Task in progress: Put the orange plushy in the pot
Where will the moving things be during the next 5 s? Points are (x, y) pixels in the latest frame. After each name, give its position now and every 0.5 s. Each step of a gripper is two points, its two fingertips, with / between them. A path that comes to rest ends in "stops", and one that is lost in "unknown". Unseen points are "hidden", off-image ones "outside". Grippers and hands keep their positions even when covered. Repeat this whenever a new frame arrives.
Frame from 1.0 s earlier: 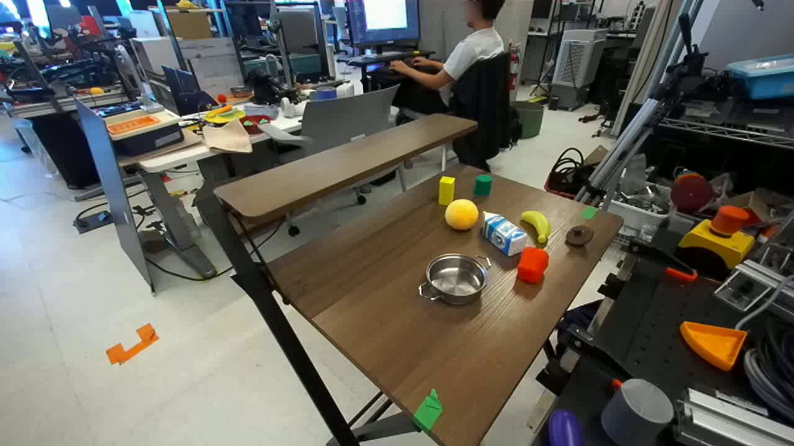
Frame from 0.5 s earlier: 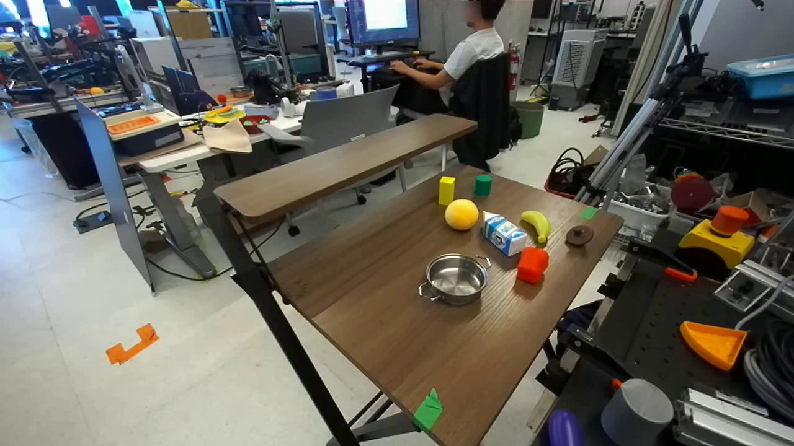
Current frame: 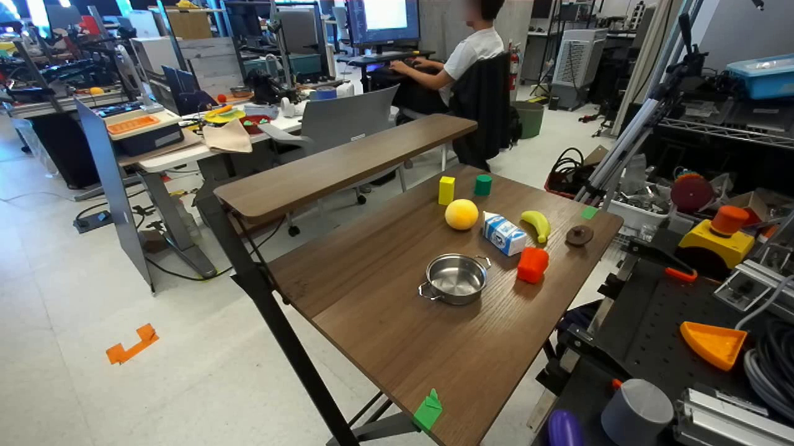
orange plush ball: (462, 214) (462, 214) (462, 214) (462, 214) (462, 214) (462, 214) (462, 214) (463, 214) (464, 214) (475, 215) (495, 225)
gripper: outside (647, 66)/(628, 59) (570, 112)/(541, 111) (515, 148)/(483, 153) (492, 162)/(461, 170) (488, 185)/(459, 197) (485, 199)/(457, 212) (478, 205)/(452, 218) (469, 212)/(457, 218) (478, 215)/(472, 220) (499, 224)/(493, 229)

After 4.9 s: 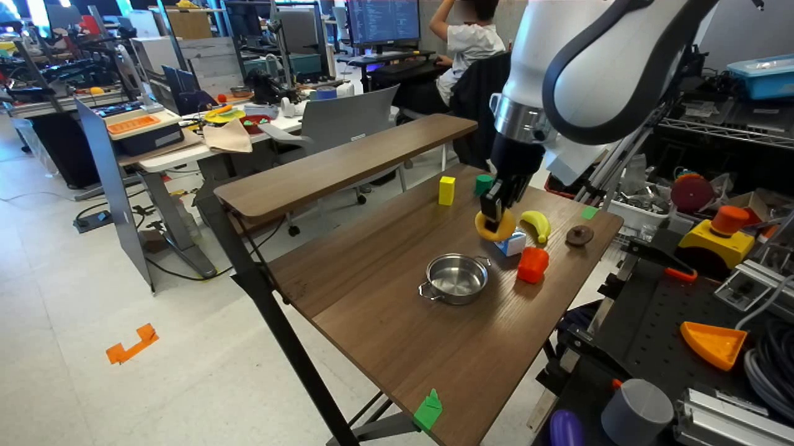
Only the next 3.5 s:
orange plush ball: (495, 224) (495, 233) (495, 241) (494, 247) (487, 244) (480, 251) (474, 260) (449, 270)
gripper: (496, 223)/(491, 228) (503, 225)/(499, 231) (497, 239)/(493, 247) (492, 246)/(489, 255) (486, 241)/(483, 250) (478, 248)/(475, 258) (478, 249)/(472, 272) (484, 237)/(472, 277)

